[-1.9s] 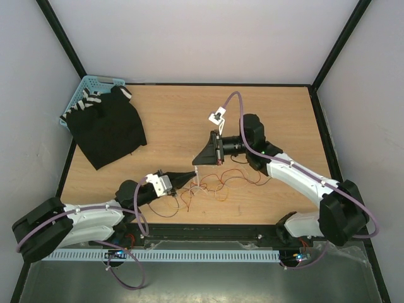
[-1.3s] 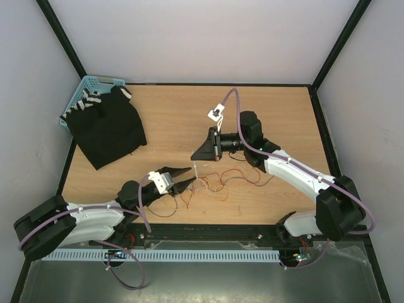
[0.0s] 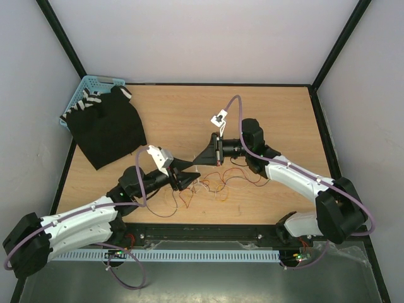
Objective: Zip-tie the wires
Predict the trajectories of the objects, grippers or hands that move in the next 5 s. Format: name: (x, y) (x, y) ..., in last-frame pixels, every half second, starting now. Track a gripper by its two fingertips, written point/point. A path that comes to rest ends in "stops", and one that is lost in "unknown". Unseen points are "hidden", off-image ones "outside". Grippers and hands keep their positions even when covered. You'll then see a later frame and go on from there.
white zip tie: (198, 175) (197, 174) (197, 172) (196, 170) (195, 169) (194, 169) (194, 168) (192, 166) (191, 162) (190, 157) (189, 148)
robot's left gripper: (194, 163)/(200, 173) (195, 162)/(200, 168) (196, 161)/(198, 164) (200, 165)/(201, 167) (194, 157)/(201, 170) (197, 162)/(200, 166) (199, 163)/(200, 165) (196, 164)/(197, 165) (196, 168)/(197, 170) (196, 171)/(197, 173) (193, 170)/(194, 171)
robot's right gripper: (193, 162)/(193, 162) (193, 162)/(193, 162) (192, 160)/(192, 160) (191, 156)/(191, 156) (190, 155)/(190, 155) (190, 157)/(190, 157) (190, 155)/(190, 155) (187, 151)/(187, 151) (185, 142)/(185, 142) (184, 135)/(184, 135) (200, 128)/(206, 119)

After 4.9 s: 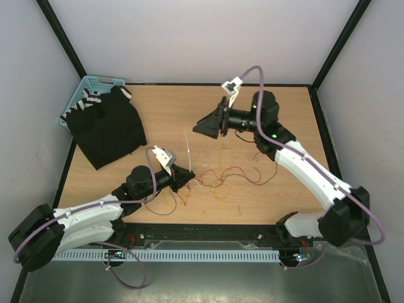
white zip tie: (189, 153) (183, 128) (177, 117) stops
bundle of coloured wires: (209, 183) (200, 174) (191, 168) stops
robot's left gripper: (193, 172)/(195, 173) (189, 150)/(191, 151) (184, 142)/(186, 143) stops
robot's right gripper: (193, 128)/(197, 123) (224, 138)/(239, 125) (219, 168)/(228, 153) (206, 169)/(209, 158) (203, 164)/(203, 163) (203, 169)/(204, 166) (203, 171)/(204, 167) (203, 168)/(204, 163) (203, 170)/(204, 166) stops

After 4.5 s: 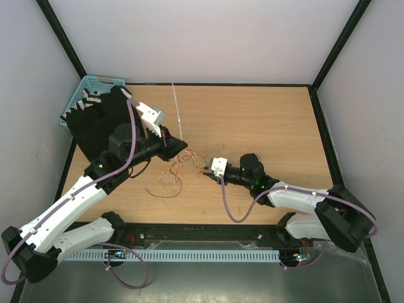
white zip tie: (179, 117) (179, 117) (179, 117) (179, 117) (179, 117) (164, 110) (158, 108) (155, 107) (153, 107) (149, 106) (148, 104)
bundle of coloured wires: (191, 168) (191, 168) (191, 168) (191, 167) (191, 167) (189, 162) (189, 161) (188, 161) (187, 160) (186, 159) (181, 160)
robot's left gripper: (185, 142)/(186, 143) (185, 143)/(186, 143) (185, 143)/(186, 144) (185, 143)/(187, 144) (185, 143)/(186, 144) (172, 134)/(174, 135) (166, 132)/(168, 132) (163, 132)/(165, 133) (161, 132)/(163, 132) stops
robot's right gripper: (203, 173)/(203, 169) (203, 171)/(204, 167) (202, 172)/(203, 167) (200, 171)/(201, 167) (201, 168)/(201, 168) (214, 168)/(214, 168) (227, 163)/(227, 163) (241, 157)/(241, 157) (252, 155)/(252, 155) (258, 157)/(258, 157) (242, 157)/(250, 155)

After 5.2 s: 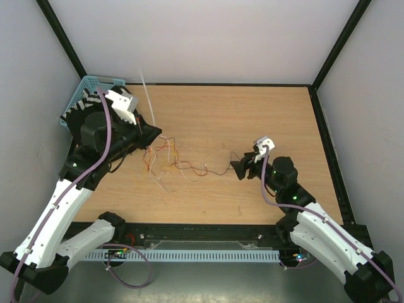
white zip tie: (149, 102) (152, 102) (152, 102) (153, 101) (151, 100) (148, 97) (147, 97) (146, 97) (146, 97) (151, 100) (159, 106)
bundle of coloured wires: (178, 160) (176, 160) (172, 159) (171, 158) (175, 156) (183, 152) (187, 153) (188, 154) (189, 154) (185, 158) (186, 163)
robot's left gripper: (159, 128)/(160, 129) (160, 127)/(162, 128) (161, 127)/(162, 128) (161, 127)/(163, 128) (159, 125)/(160, 126) (157, 124)/(159, 125) (156, 124)/(158, 125) (155, 124)/(157, 124) (156, 124)/(157, 124) (159, 125)/(160, 125) (167, 135)/(168, 136)
robot's right gripper: (231, 162)/(244, 154) (203, 183)/(210, 170) (185, 180)/(193, 169) (179, 182)/(182, 178) (199, 167)/(199, 167) (231, 156)/(231, 156) (247, 155)/(247, 155) (253, 155)/(253, 155) (257, 156)/(257, 156) (239, 156)/(248, 151) (209, 124)/(216, 118)

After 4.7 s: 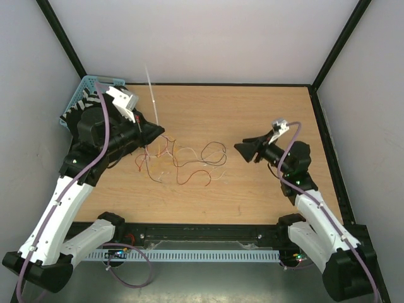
white zip tie: (154, 101) (162, 109) (166, 112) (167, 112) (168, 112) (174, 110) (180, 109) (226, 96) (258, 89) (225, 116) (196, 142)
bundle of coloured wires: (183, 161) (189, 165) (189, 166) (189, 166) (190, 166) (194, 164) (197, 163) (225, 151) (250, 141) (237, 158) (224, 174)
robot's left gripper: (162, 127)/(163, 128) (169, 138)/(170, 139) (173, 142)/(174, 143) (176, 142)/(177, 143) (175, 146)/(176, 147) (177, 147)/(178, 149) (173, 139)/(182, 151) (178, 138)/(185, 153) (178, 132)/(185, 148) (173, 140)/(181, 154) (172, 145)/(180, 158)
robot's right gripper: (234, 145)/(242, 140) (189, 125)/(195, 121) (167, 130)/(171, 126) (165, 128)/(165, 128) (165, 123)/(165, 123) (166, 126)/(166, 126) (175, 119)/(175, 119) (225, 102)/(225, 102) (259, 95)/(259, 95) (213, 145)/(213, 145) (196, 148)/(196, 148)

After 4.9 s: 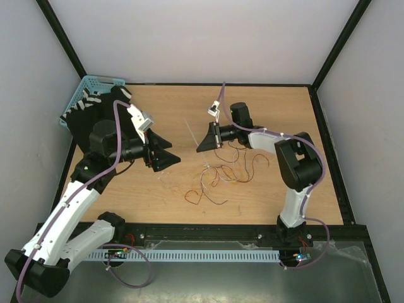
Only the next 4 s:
bundle of coloured wires: (225, 175) (218, 168) stops
robot's left gripper: (172, 145)/(180, 158) (172, 147)/(179, 161) (170, 146)/(179, 161) (161, 137)/(174, 150) (130, 132)/(149, 132) (113, 148)/(135, 143) (110, 145)/(133, 142) (126, 148)/(146, 152) (118, 140)/(139, 141)
robot's right gripper: (197, 150)/(197, 150) (192, 142)/(192, 142) (195, 142)/(197, 141) (210, 117)/(224, 111) (250, 141)/(270, 136) (257, 154)/(277, 153) (259, 147)/(279, 147) stops

